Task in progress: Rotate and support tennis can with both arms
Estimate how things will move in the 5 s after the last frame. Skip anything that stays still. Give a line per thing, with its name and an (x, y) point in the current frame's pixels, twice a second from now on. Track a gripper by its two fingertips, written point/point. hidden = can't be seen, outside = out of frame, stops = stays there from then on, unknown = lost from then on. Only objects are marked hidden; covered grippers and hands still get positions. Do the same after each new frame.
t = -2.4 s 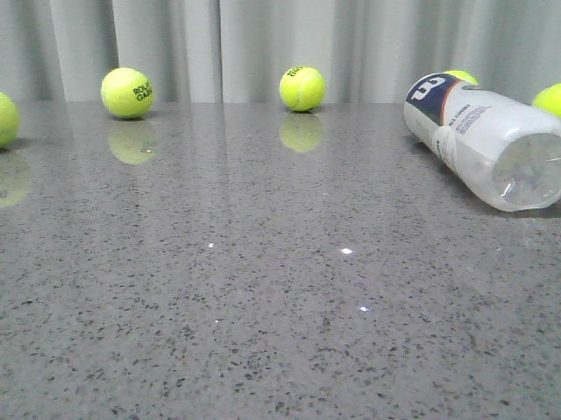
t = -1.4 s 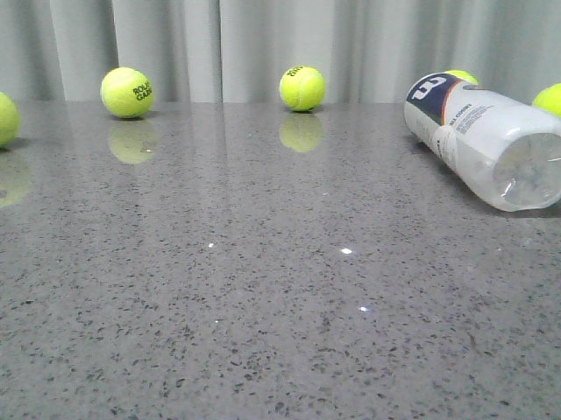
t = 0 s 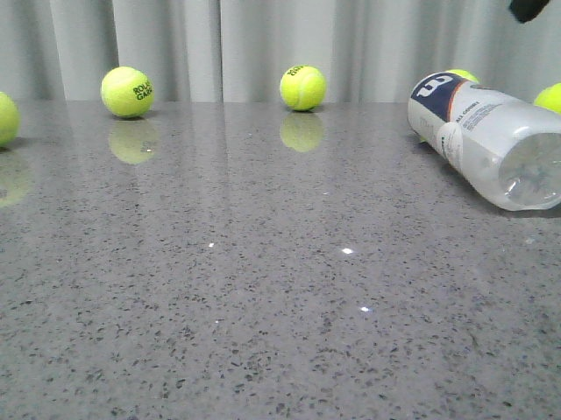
white and blue tennis can: (485, 140) (487, 139) (476, 113) (361, 91) (308, 122) (305, 143) (305, 148) stops
robot's right gripper: outside (494, 134)/outside (491, 137)/(546, 155) (391, 120)/(389, 107) (346, 163)/(330, 137) (355, 174)/(334, 143) (355, 173)/(333, 140) (363, 46)/(355, 33) (385, 2)/(385, 2) (505, 2)/(505, 2) outside

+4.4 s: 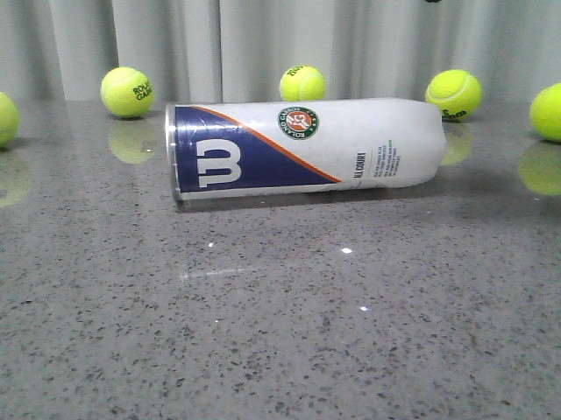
white and blue tennis can: (304, 148) (305, 150) (305, 150) (306, 152) (306, 152) (306, 152) (308, 151) (316, 143) (316, 101) (292, 54) (181, 20)
robot's left gripper: outside outside outside outside outside (20, 70)/(63, 7) (190, 135)/(221, 72) (267, 130)/(283, 74) (282, 73)/(283, 67) outside outside

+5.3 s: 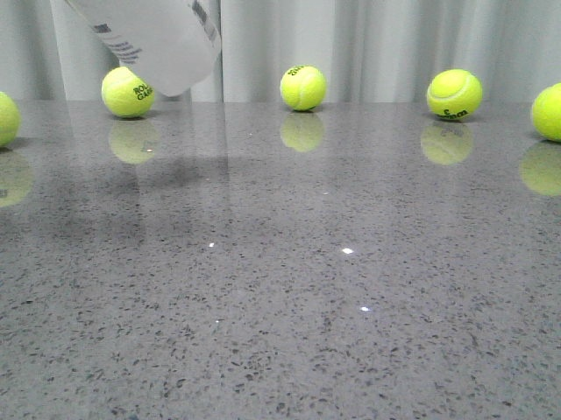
white and blue tennis can: (114, 0) (193, 25) (229, 57) (228, 85) (254, 87) stops

